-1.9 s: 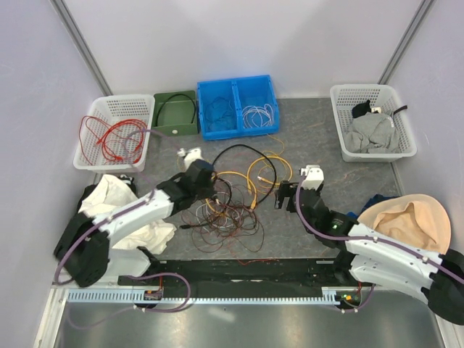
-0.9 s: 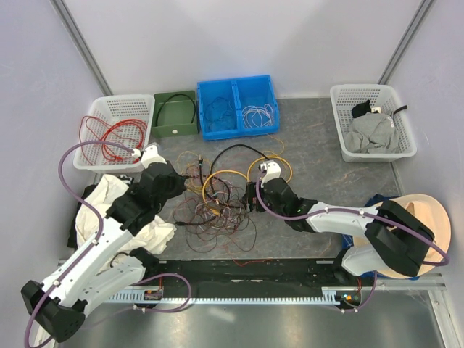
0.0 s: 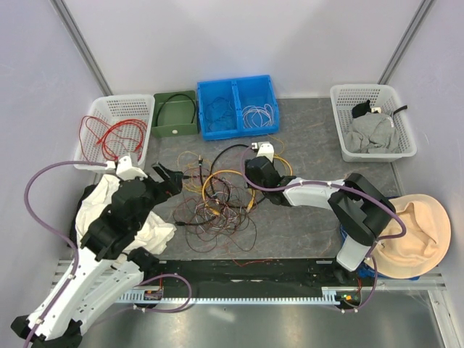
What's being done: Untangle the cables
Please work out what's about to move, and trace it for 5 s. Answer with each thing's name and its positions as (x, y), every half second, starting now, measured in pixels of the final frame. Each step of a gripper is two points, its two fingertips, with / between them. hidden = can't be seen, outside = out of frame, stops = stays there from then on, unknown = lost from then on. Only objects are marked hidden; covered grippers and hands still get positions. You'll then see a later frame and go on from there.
long thick black cable: (235, 184) (235, 184) (235, 184) (235, 184) (235, 181) (231, 164) (237, 134) (248, 116) (242, 121) (232, 129) (210, 146)
short black cable: (215, 184) (215, 184) (215, 184) (215, 184) (214, 185) (213, 190) (213, 191) (228, 200) (229, 198) (225, 199) (219, 197)
thick yellow network cable: (228, 188) (228, 188) (228, 188) (228, 188) (227, 187) (226, 181) (227, 188) (239, 203) (239, 200) (237, 199) (229, 195)
tangle of thin multicoloured wires: (216, 213) (216, 213) (216, 213) (216, 213) (216, 213) (215, 212) (216, 214) (226, 219) (228, 220) (227, 220) (224, 219)
robot's left gripper: (159, 182)/(181, 172) (164, 180)/(186, 171) (171, 182)/(193, 175) (174, 186)/(195, 180) (174, 187)/(195, 181) (174, 183)/(195, 177) (167, 147)/(187, 145) (184, 138)/(203, 149) (233, 178)/(243, 204) (258, 179)/(264, 189) (226, 125)/(226, 125)
robot's right gripper: (248, 177)/(261, 175) (236, 173)/(251, 171) (247, 152)/(265, 152) (265, 165)/(281, 166) (279, 171)/(279, 171) (271, 142)/(271, 142) (290, 101)/(290, 101) (310, 79)/(310, 79) (291, 88)/(291, 88) (280, 95)/(280, 95) (280, 116)/(303, 118)

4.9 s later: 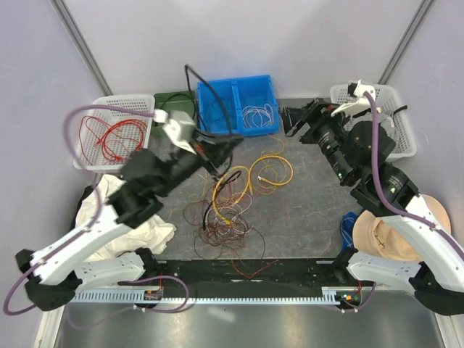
long thick black cable: (211, 144) (207, 153) (204, 160) (203, 164) (200, 165) (199, 166) (197, 167) (204, 174) (204, 180) (207, 178) (210, 176)
short black cable: (220, 196) (219, 202) (219, 206) (221, 208) (221, 208) (221, 208) (220, 207) (258, 152) (281, 139) (277, 163) (269, 164)
thick yellow network cable: (231, 194) (221, 203) (218, 209) (219, 211) (218, 211) (218, 211) (217, 211) (253, 150) (274, 139) (270, 164) (264, 164)
tangle of thin multicoloured wires: (224, 219) (222, 221) (221, 222) (221, 223) (221, 223) (221, 223) (220, 223) (233, 208) (243, 203) stops
robot's left gripper: (242, 137)/(242, 137) (220, 132)/(220, 132) (227, 140)/(227, 140) (225, 139)/(225, 139) (221, 141)/(221, 141) (217, 141)/(217, 141) (216, 145)/(216, 145) (216, 153)/(216, 153) (227, 171)/(227, 171) (207, 161)/(230, 162) (244, 168)/(256, 187)
robot's right gripper: (282, 106)/(303, 108) (261, 160)/(280, 158) (249, 175)/(261, 168) (249, 199)/(261, 197) (245, 200)/(250, 209) (238, 205)/(243, 216) (225, 201)/(228, 206) (241, 141)/(241, 141) (277, 141)/(277, 141) (273, 160)/(273, 160) (265, 162)/(265, 162)

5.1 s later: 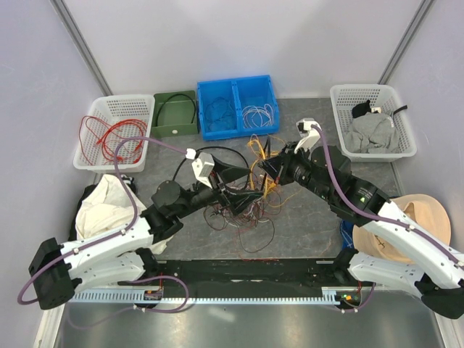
short black cable: (266, 164) (253, 159) (240, 153) (238, 152) (242, 155) (238, 152) (234, 132) (230, 120) (233, 125) (239, 136) (231, 133)
thick yellow network cable: (262, 164) (249, 162) (236, 160) (234, 161) (238, 162) (251, 156) (246, 184) (237, 206) (220, 229) stops
robot's left gripper: (251, 170)/(262, 191) (265, 177)/(268, 181) (249, 156)/(249, 156) (250, 157)/(250, 157) (253, 162)/(253, 162) (247, 160)/(247, 160) (251, 150)/(251, 150) (242, 128)/(242, 128) (247, 137)/(247, 137) (249, 151)/(249, 151) (245, 149)/(245, 149)
robot's right gripper: (261, 162)/(261, 162) (253, 162)/(253, 162) (279, 157)/(298, 152) (257, 171)/(278, 164) (240, 175)/(255, 170) (254, 161)/(254, 161) (249, 182)/(249, 182) (244, 202)/(261, 190) (244, 164)/(266, 153) (230, 142)/(243, 137) (241, 139)/(241, 139)

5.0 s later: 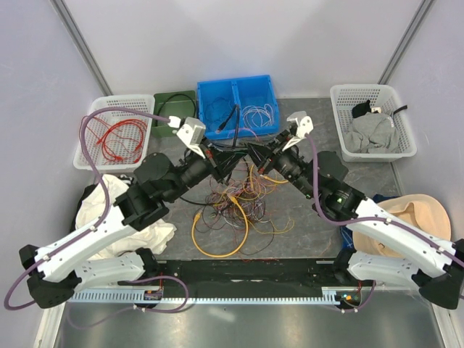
short black cable: (231, 133) (215, 124) (199, 114) (186, 106) (184, 106) (183, 101) (181, 94) (182, 110) stops
robot's left gripper: (247, 149)/(247, 149) (235, 120)/(235, 120) (201, 99)/(201, 99) (193, 83)/(193, 83) (186, 85)/(186, 85) (186, 83)/(186, 83) (183, 70)/(183, 70) (190, 101)/(190, 101) (181, 104)/(199, 100) (161, 76)/(184, 68) (202, 119)/(226, 115)
robot's right gripper: (242, 140)/(242, 140) (251, 179)/(251, 179) (251, 178)/(274, 171) (263, 172)/(286, 166) (266, 177)/(290, 171) (265, 177)/(289, 172) (264, 176)/(288, 171) (264, 177)/(288, 173) (265, 176)/(289, 172) (265, 176)/(288, 172) (268, 175)/(292, 171)

